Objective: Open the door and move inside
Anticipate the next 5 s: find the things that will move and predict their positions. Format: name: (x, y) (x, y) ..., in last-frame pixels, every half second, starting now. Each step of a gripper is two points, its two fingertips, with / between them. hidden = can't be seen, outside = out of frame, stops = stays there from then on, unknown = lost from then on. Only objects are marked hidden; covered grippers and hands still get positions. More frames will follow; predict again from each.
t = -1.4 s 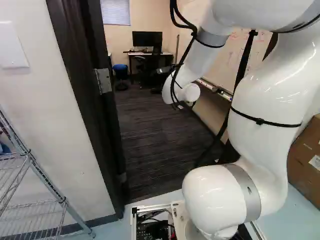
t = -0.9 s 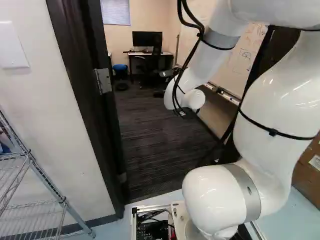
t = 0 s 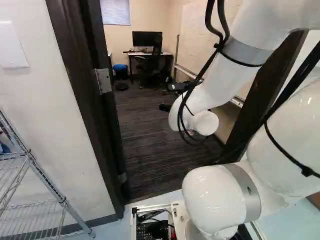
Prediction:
robot's right gripper: (162, 103)/(183, 102) (165, 108)/(186, 106) stops

